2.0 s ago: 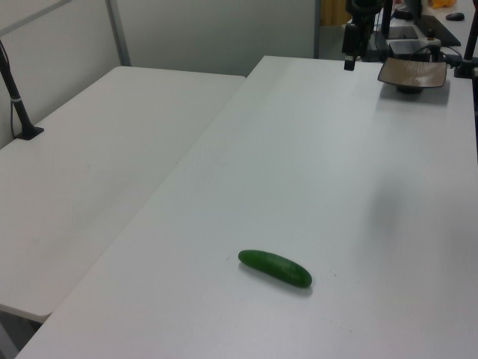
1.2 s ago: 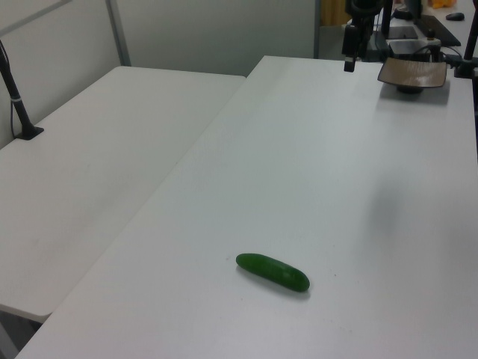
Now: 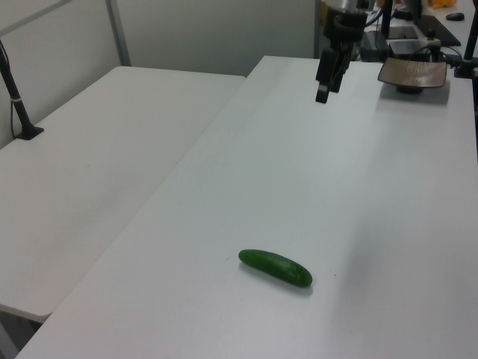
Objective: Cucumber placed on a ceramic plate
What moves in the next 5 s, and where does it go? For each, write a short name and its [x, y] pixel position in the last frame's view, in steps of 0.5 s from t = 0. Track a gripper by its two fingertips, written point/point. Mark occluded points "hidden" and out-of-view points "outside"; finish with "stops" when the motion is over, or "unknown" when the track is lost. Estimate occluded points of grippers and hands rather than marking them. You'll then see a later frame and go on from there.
green cucumber: [276, 268] [274, 270] [274, 271] [275, 268] [275, 268] [274, 270] [274, 268] [270, 266] [260, 218] [268, 165] [293, 125]
gripper: [332, 93]/[321, 102] [313, 142]/[296, 153] [305, 188]/[287, 204] [286, 218]/[267, 238] [286, 245]/[268, 271] [284, 256]/[267, 282] [280, 265]/[271, 281] [277, 263]/[269, 277] [266, 216]/[256, 227] [273, 166]/[264, 175] [299, 126]/[292, 135]

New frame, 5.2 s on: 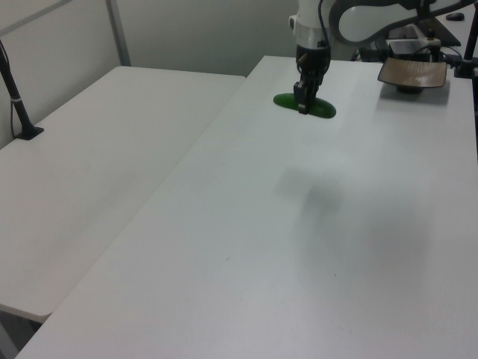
green cucumber: [305, 105] [321, 87] [344, 77] [370, 66] [393, 58] [410, 55] [407, 57] [398, 62] [399, 76] [414, 76] [409, 73]
gripper: [308, 108]/[302, 117] [325, 88]/[319, 96] [348, 79]/[342, 87] [376, 67]/[371, 74] [395, 60]/[391, 66] [415, 55]/[411, 60] [422, 54]/[419, 60] [402, 61]/[398, 68] [402, 62]/[399, 71] [404, 59]/[399, 73] [399, 53]/[389, 63]

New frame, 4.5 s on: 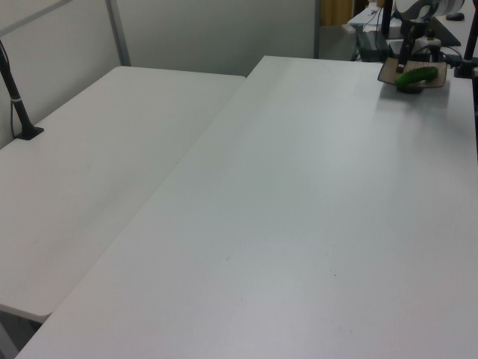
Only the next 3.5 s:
gripper: [404, 59]/[400, 73] [396, 52]/[386, 62] [391, 36]/[380, 42] [389, 30]/[379, 36] [370, 58]/[362, 69] [356, 70]/[348, 82] [353, 75]/[345, 88] [354, 71]/[345, 87]

